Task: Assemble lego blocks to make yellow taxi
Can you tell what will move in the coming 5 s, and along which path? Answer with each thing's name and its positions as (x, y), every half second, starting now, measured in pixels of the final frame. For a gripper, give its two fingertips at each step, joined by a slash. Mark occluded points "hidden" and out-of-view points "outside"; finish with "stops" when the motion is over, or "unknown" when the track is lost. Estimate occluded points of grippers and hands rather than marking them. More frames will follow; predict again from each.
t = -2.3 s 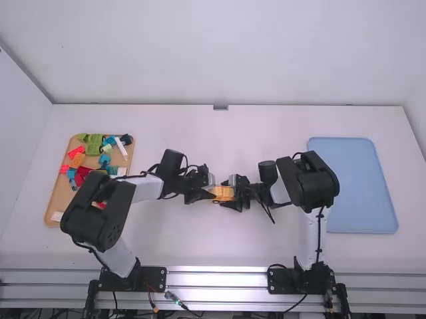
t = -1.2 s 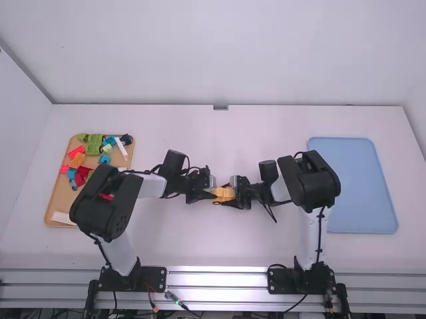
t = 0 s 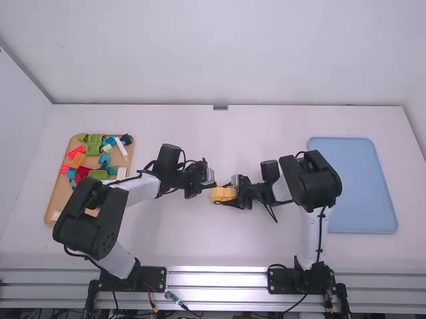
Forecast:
robot's left gripper: (216, 184)/(216, 185) (217, 188)/(217, 188) (220, 191)/(220, 191) (222, 189)/(222, 189) (214, 167)/(220, 191) (164, 135)/(181, 151) (120, 138)/(145, 142) (50, 130)/(81, 124) (49, 148)/(77, 144) (59, 158)/(78, 160) (62, 162)/(77, 164)
robot's right gripper: (223, 202)/(223, 189) (222, 202)/(222, 189) (222, 202)/(222, 189) (224, 200)/(225, 187) (222, 202)/(223, 187) (229, 205)/(234, 182) (243, 200)/(253, 177) (244, 191)/(256, 166) (250, 184)/(265, 160) (247, 185)/(261, 161) (247, 185)/(261, 161)

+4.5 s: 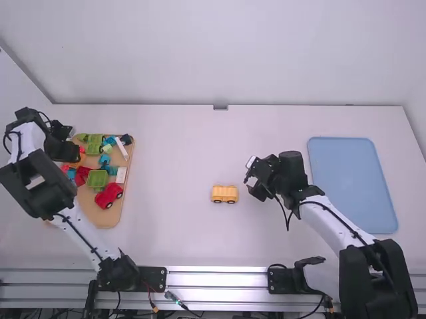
orange lego block: (77, 160) (78, 159) (79, 159) (79, 159) (80, 159) (95, 149) (132, 123) (160, 134) (187, 146) (215, 157) (216, 156)
robot's left gripper: (59, 158)/(78, 160) (62, 162)/(77, 164) (67, 161)/(80, 163) (71, 162)/(83, 164) (77, 164)/(80, 164) (76, 153)/(80, 153) (125, 125)/(129, 127) (197, 155)/(199, 159) (209, 162)/(209, 166) (216, 159)/(216, 163) (217, 159)/(218, 163)
robot's right gripper: (247, 185)/(261, 161) (247, 185)/(261, 161) (246, 185)/(261, 162) (246, 186)/(261, 163) (246, 186)/(261, 163) (239, 171)/(256, 149) (237, 153)/(253, 132) (227, 159)/(228, 139) (220, 169)/(214, 150) (219, 165)/(215, 154) (217, 160)/(216, 154)

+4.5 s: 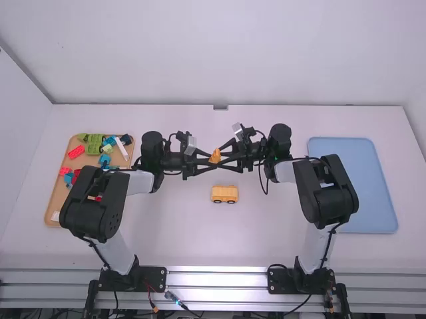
orange lego block: (215, 157) (216, 156) (217, 154) (218, 154) (217, 155) (224, 148) (237, 152) (256, 173) (261, 192) (257, 196) (256, 197)
robot's left gripper: (216, 159)/(216, 163) (217, 159)/(218, 163) (219, 156)/(220, 161) (219, 156)/(220, 160) (218, 152)/(220, 164) (214, 149)/(221, 166) (206, 152)/(218, 166) (191, 139)/(205, 152) (185, 132)/(201, 146) (180, 131)/(197, 145) (180, 135)/(196, 150)
robot's right gripper: (219, 165)/(215, 154) (217, 160)/(216, 154) (217, 163)/(214, 152) (219, 161)/(217, 152) (219, 158)/(218, 154) (223, 149)/(223, 145) (233, 155)/(236, 152) (254, 169)/(258, 164) (258, 192)/(260, 187) (255, 198)/(256, 191) (252, 199)/(258, 177)

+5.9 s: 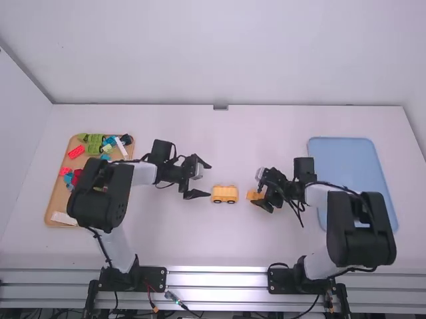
orange lego block: (256, 196) (255, 196) (255, 196) (255, 195) (255, 196) (253, 194) (249, 192) (245, 190) (239, 188) (231, 187) (226, 189)
robot's left gripper: (212, 168)/(211, 193) (214, 169)/(214, 194) (214, 171)/(214, 195) (214, 172)/(214, 196) (215, 174)/(215, 199) (218, 179)/(219, 203) (226, 181)/(226, 203) (224, 181)/(224, 204) (221, 186)/(222, 200) stops
robot's right gripper: (251, 201)/(259, 178) (253, 206)/(260, 184) (253, 202)/(256, 188) (253, 202)/(255, 190) (257, 199)/(259, 192) (253, 200)/(254, 194) (251, 195)/(251, 188) (248, 194)/(248, 187) (241, 191)/(241, 185) (233, 190)/(232, 183) (229, 193)/(228, 187)

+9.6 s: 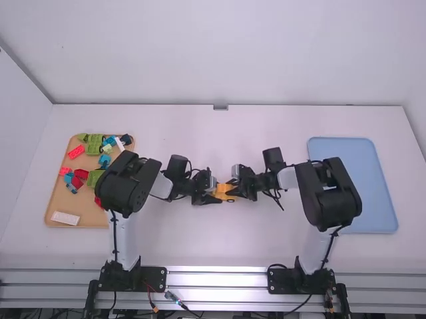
robot's right gripper: (226, 192)/(226, 186) (226, 192)/(226, 186) (224, 191)/(224, 185) (224, 191)/(224, 185) (222, 191)/(222, 184) (222, 190)/(222, 184) (222, 190)/(222, 183) (222, 190)/(222, 183) (220, 196)/(220, 183) (228, 192)/(230, 168) (227, 198)/(228, 173)

